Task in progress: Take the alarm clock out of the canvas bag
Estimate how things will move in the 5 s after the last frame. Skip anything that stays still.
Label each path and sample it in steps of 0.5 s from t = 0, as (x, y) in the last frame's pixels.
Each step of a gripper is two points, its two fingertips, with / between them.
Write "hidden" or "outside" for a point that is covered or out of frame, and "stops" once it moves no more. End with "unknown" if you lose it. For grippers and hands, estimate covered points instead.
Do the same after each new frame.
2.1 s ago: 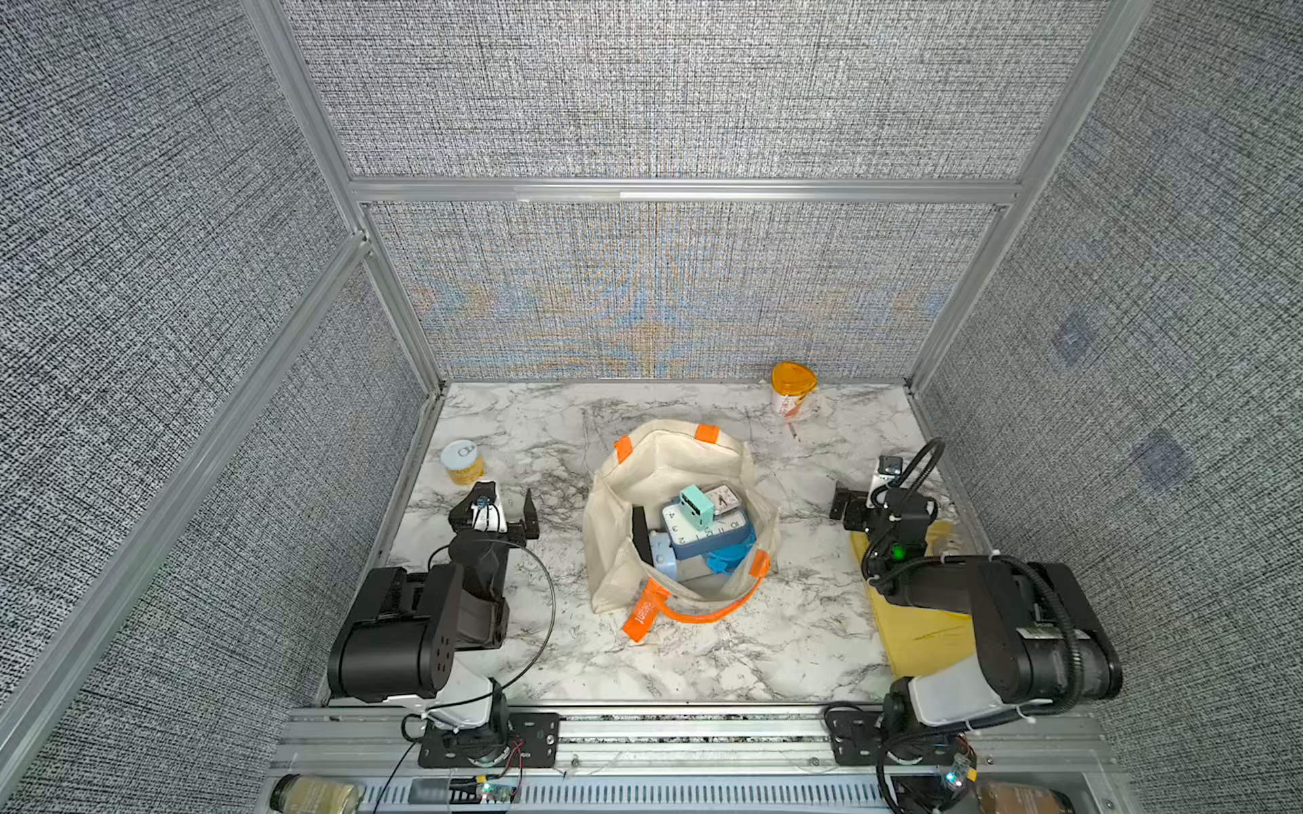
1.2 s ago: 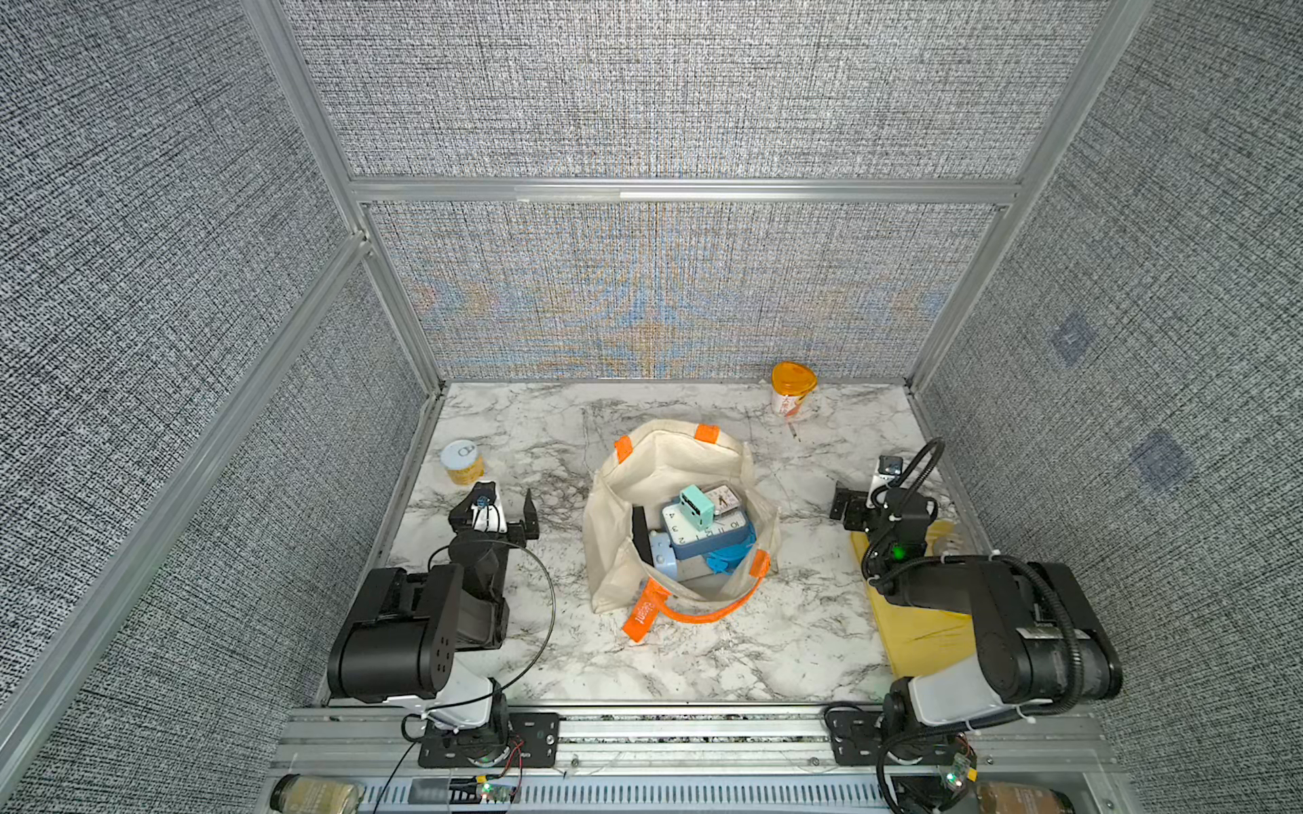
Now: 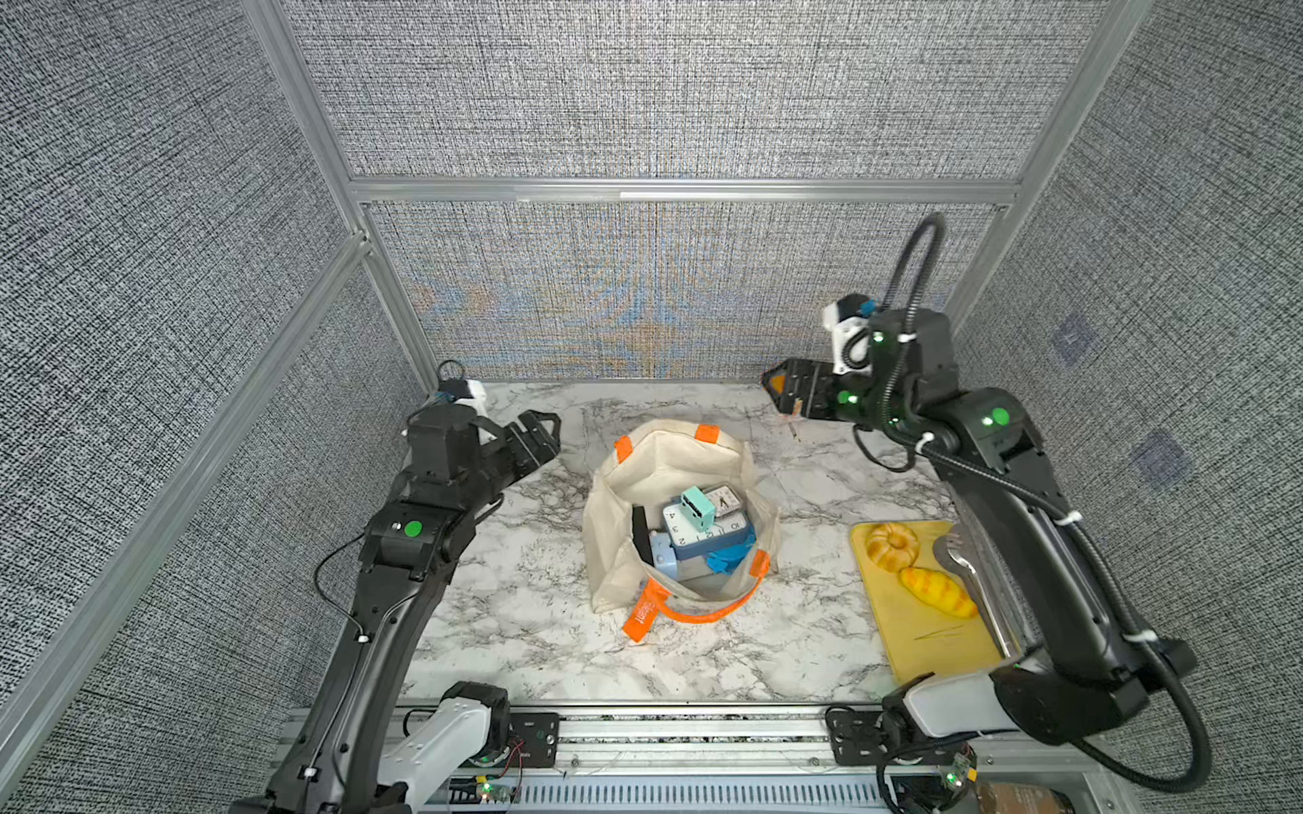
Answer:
small teal alarm clock: (696, 507) (696, 507) (698, 509) (701, 514) (702, 514) (702, 510) (697, 487) (708, 440) (785, 433) (803, 448) (804, 460)
robot's left gripper: (516, 444)/(556, 419) (598, 513)/(645, 499) (598, 532)/(635, 523) (610, 531)/(629, 526) (612, 531)/(631, 525) (614, 530)/(634, 525) (604, 520)/(620, 515) (583, 498)/(616, 492) (579, 473)/(629, 469) (602, 438)/(660, 443) (623, 438)/(679, 444)
robot's right gripper: (765, 378)/(814, 383) (680, 495)/(725, 476) (677, 514)/(715, 496) (674, 509)/(711, 492) (678, 512)/(708, 497) (688, 510)/(705, 501) (685, 484)/(699, 478) (704, 419)/(720, 416) (790, 413)/(806, 414) (793, 439)/(809, 440) (799, 453)/(816, 454)

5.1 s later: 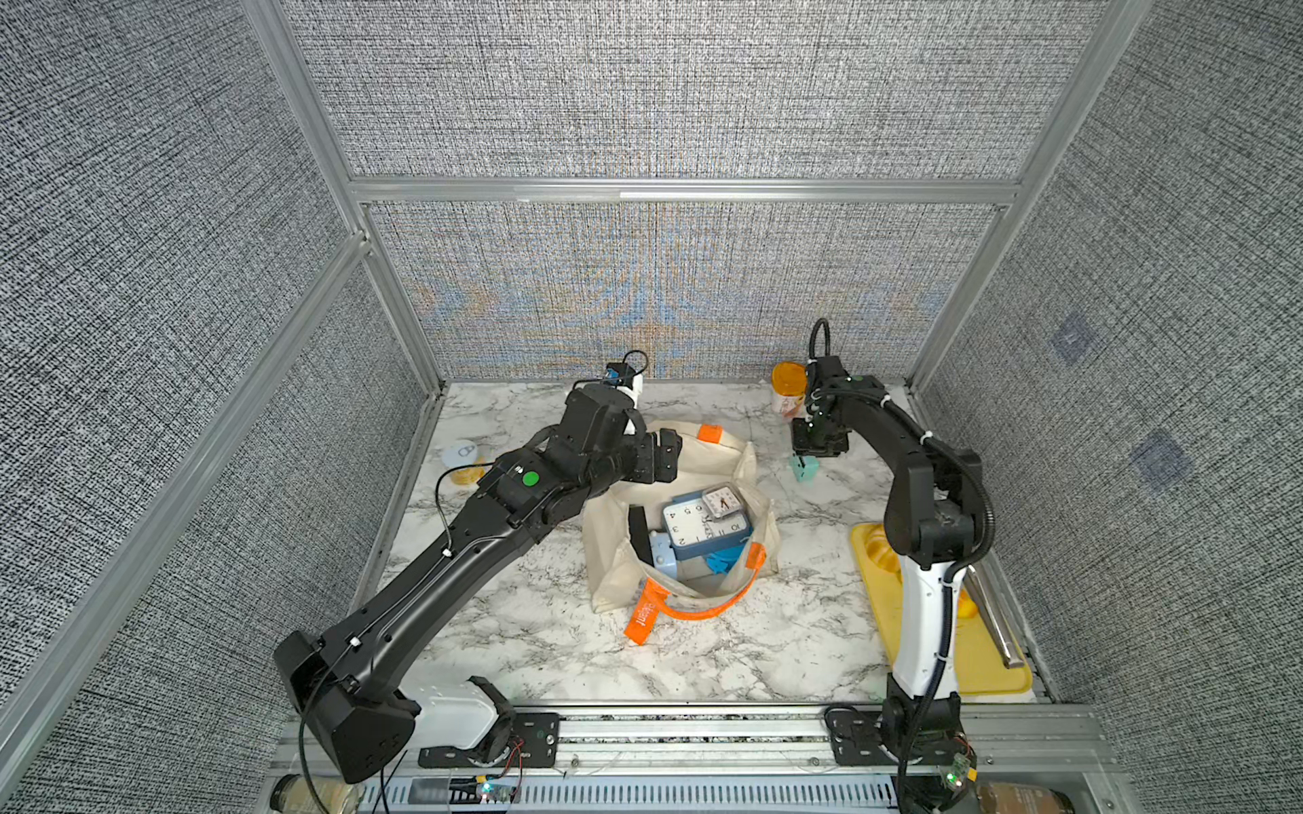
canvas bag with orange handles: (680, 523) (680, 523) (680, 523) (680, 523) (681, 523) (683, 524) (684, 525) (684, 525) (683, 524) (683, 517) (640, 516)
light blue alarm clock: (664, 554) (664, 554) (664, 554) (664, 554) (664, 554) (664, 554) (664, 554) (664, 554) (664, 554) (664, 550) (623, 554)
dark blue rectangular clock: (706, 525) (706, 525) (706, 525) (706, 525) (706, 525) (706, 525) (706, 525) (706, 525) (706, 524) (706, 521) (671, 529)
black rectangular clock: (641, 539) (641, 539) (641, 539) (641, 539) (641, 539) (641, 539) (641, 539) (641, 539) (641, 539) (639, 534) (599, 536)
white rounded clock: hidden hidden hidden hidden hidden hidden hidden hidden hidden (615, 535) (576, 539)
robot's left gripper: (625, 437)/(680, 442) (627, 437)/(682, 442) (598, 471)/(652, 467) (604, 527)/(642, 520) (627, 526)/(636, 525) (633, 526)/(639, 525) (636, 525)/(642, 524) (637, 524)/(643, 523) (633, 522)/(643, 520) (611, 512)/(613, 512) (540, 497)/(542, 497)
robot's right gripper: (797, 453)/(814, 454) (792, 450)/(816, 451) (776, 387)/(809, 387) (674, 475)/(706, 464) (694, 501)/(731, 489) (696, 504)/(737, 489) (698, 510)/(737, 495) (700, 514)/(736, 501) (699, 505)/(728, 495) (683, 450)/(715, 439) (750, 419)/(785, 414)

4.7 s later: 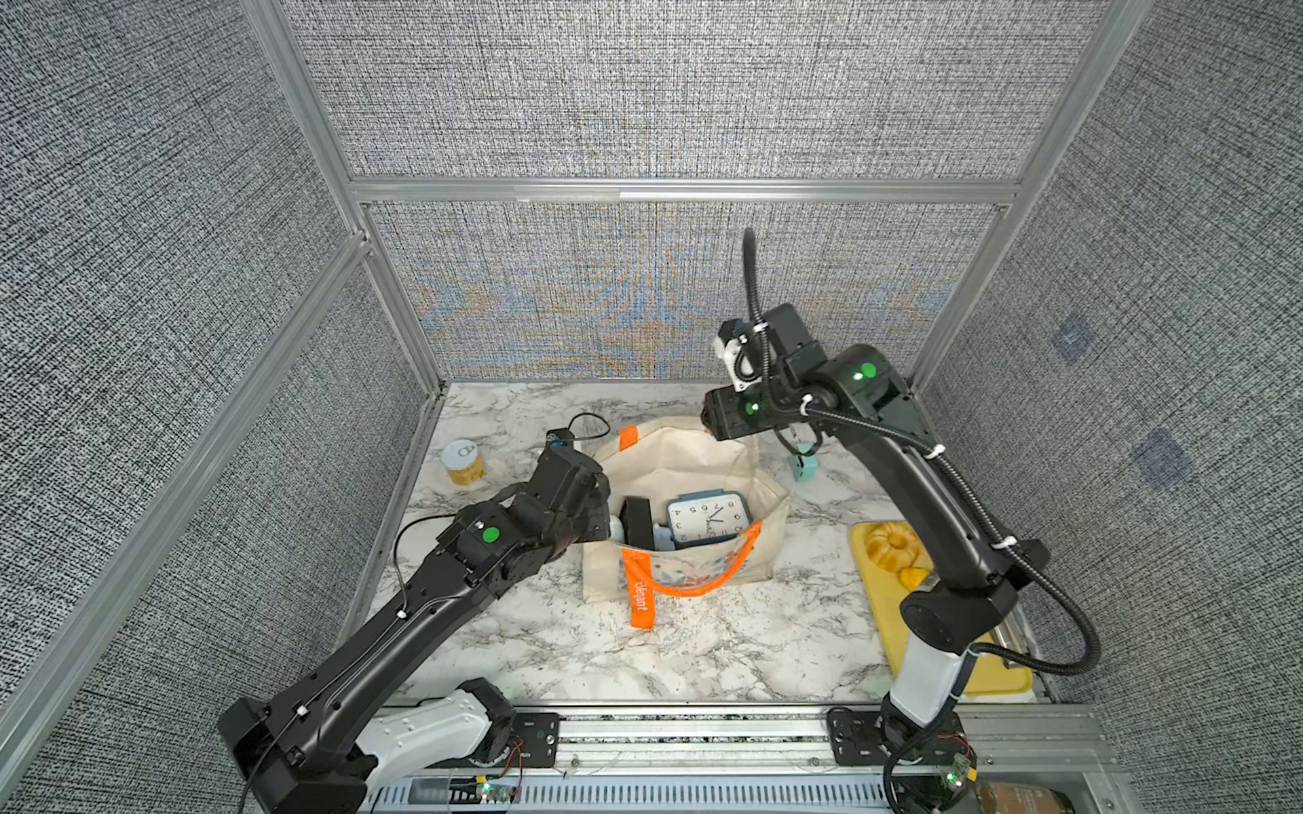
canvas bag with orange handles: (684, 513) (611, 519) (609, 521) (609, 521) (609, 521) (609, 521) (609, 521) (611, 533) (609, 537) stops
light blue alarm clock: (664, 547) (597, 558) stops
dark blue rectangular clock: (706, 519) (647, 535) stops
black rectangular clock: (637, 531) (574, 539) (573, 539) (572, 539) (572, 539) (572, 539) (572, 539) (570, 545) stops
white rounded clock: (615, 535) (550, 541) (548, 541) (548, 541) (548, 541) (548, 541) hidden hidden (546, 541) stops
robot's left gripper: (591, 504)/(594, 504) (508, 504)/(511, 503) (515, 499)/(517, 498) (529, 492)/(531, 491) (535, 489)/(537, 489) (537, 488)/(539, 487) (542, 494)/(545, 494) (547, 518)/(549, 518) (526, 540)/(529, 539) (511, 549)/(513, 548) (508, 554)/(510, 553)
robot's right gripper: (705, 418)/(739, 410) (768, 436)/(802, 433) (742, 446)/(771, 444) (744, 446)/(771, 444) (743, 438)/(771, 437) (740, 440)/(775, 438) (727, 378)/(772, 377) (642, 485)/(690, 472) (593, 489)/(644, 472) (553, 524)/(598, 515) (560, 528)/(604, 524)

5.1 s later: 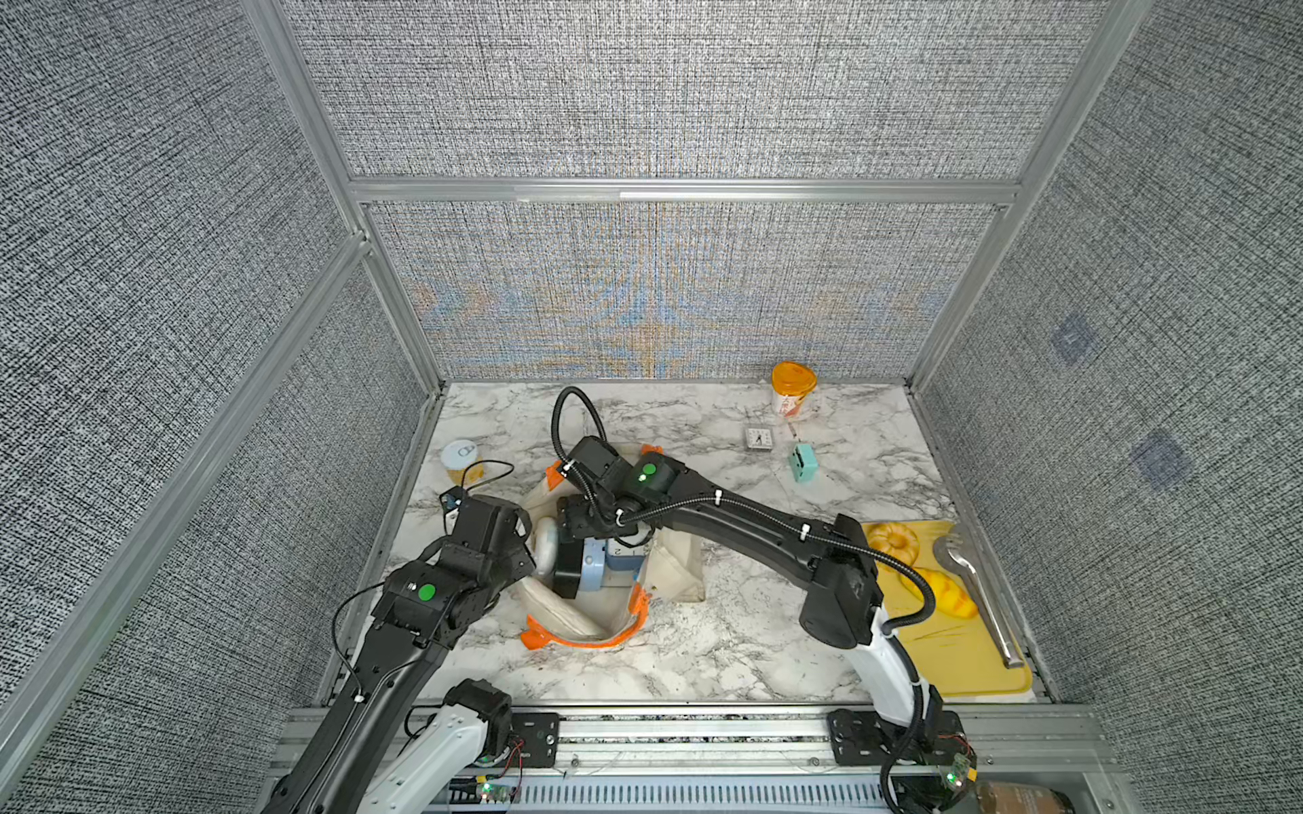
robot's right gripper: (560, 529)/(602, 525) (570, 548)/(612, 543) (576, 555)/(613, 553) (580, 553)/(612, 553) (586, 552)/(618, 552) (579, 549)/(610, 548) (587, 553)/(618, 552) (579, 552)/(610, 551) (571, 554)/(608, 551) stops

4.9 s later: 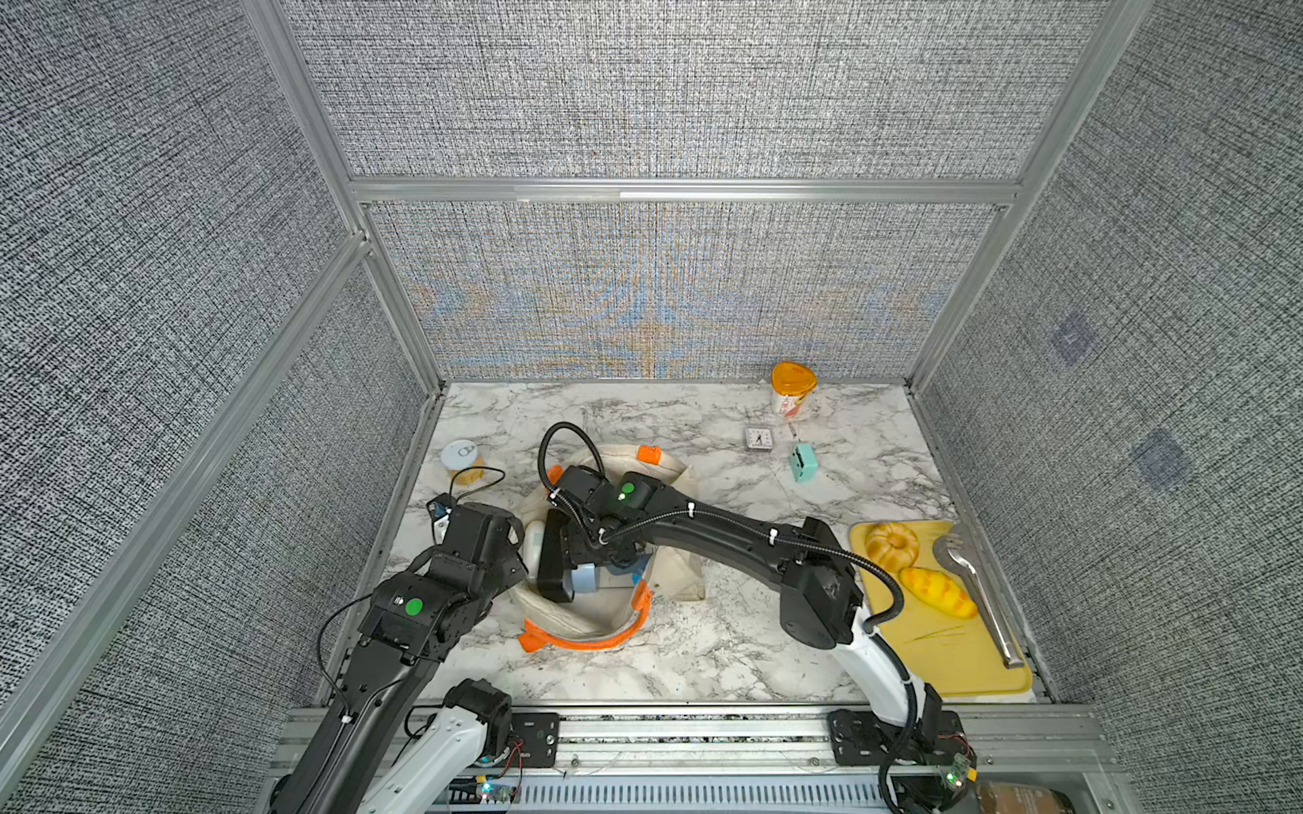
light blue alarm clock: (582, 566) (590, 566) (590, 566) (598, 552) (629, 513) (643, 449) (668, 383) (692, 346) stops
robot's left gripper: (497, 560)/(499, 559) (496, 560)/(499, 559) (496, 560)/(498, 559) (499, 554)/(501, 552) (491, 524)/(536, 504) (530, 474)/(575, 457) (608, 448)/(624, 431) (645, 392)/(647, 378) (676, 379)/(674, 365) (679, 373)/(678, 361) (680, 356)/(681, 349)
robot's right gripper: (568, 560)/(608, 556) (581, 557)/(610, 554) (578, 558)/(602, 556) (580, 537)/(604, 535) (619, 499)/(641, 499) (636, 435)/(655, 439) (676, 365)/(688, 376) (717, 328)/(719, 343) (716, 330)/(715, 346) (714, 334)/(713, 350) (716, 335)/(715, 357)

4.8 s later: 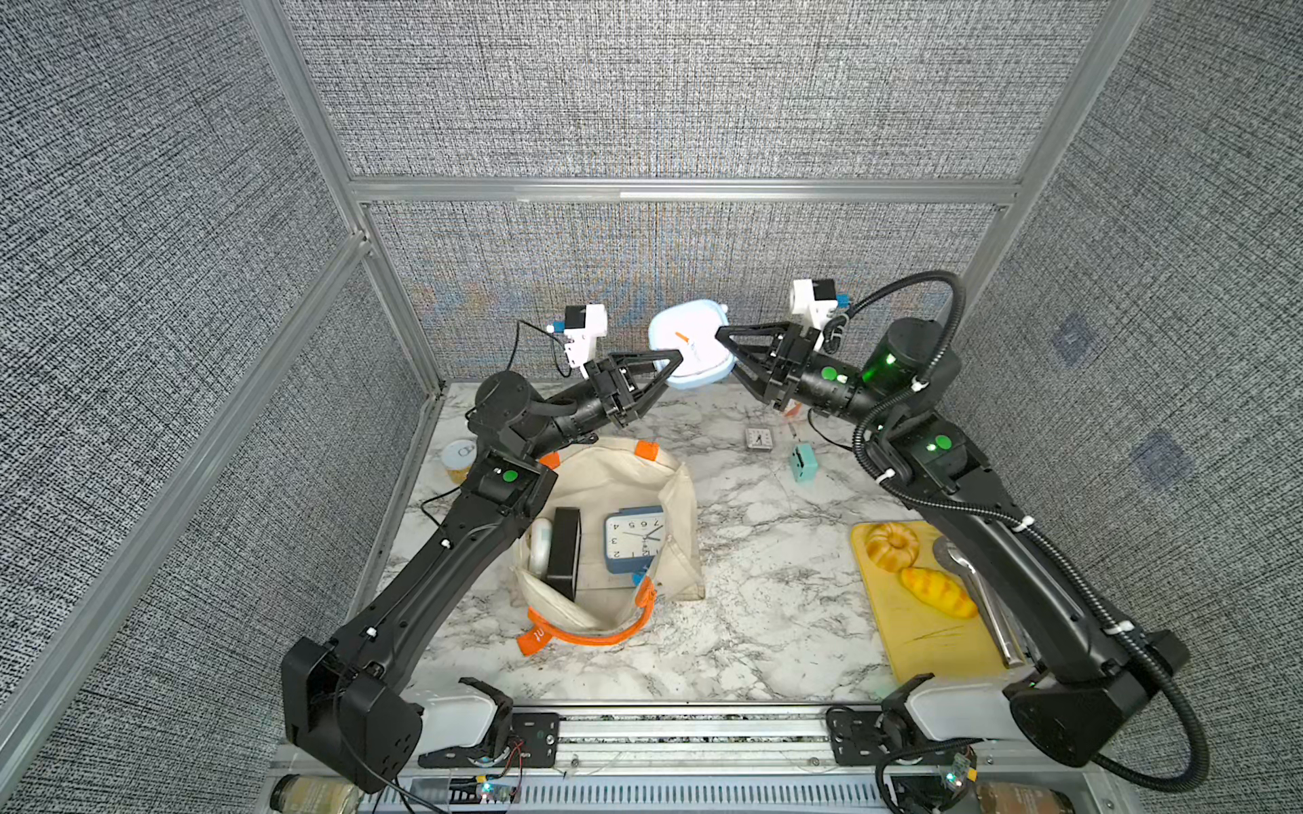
light blue alarm clock: (692, 344) (696, 332) (700, 320) (732, 358) (757, 419) (768, 464) stops
robot's left gripper: (679, 364)/(679, 355) (680, 336)/(688, 331) (653, 288)/(673, 298) (720, 349)/(734, 368) (750, 440)/(754, 462) (754, 461)/(753, 482) (769, 472)/(769, 492) (772, 475)/(772, 496) (774, 467)/(774, 498) (773, 458)/(773, 495) (777, 445)/(779, 483)
robot's right gripper: (715, 335)/(714, 351) (755, 326)/(760, 355) (795, 409)/(829, 427) (865, 428)/(905, 454) (873, 415)/(906, 445) (856, 418)/(882, 450) (843, 429)/(866, 461) stops

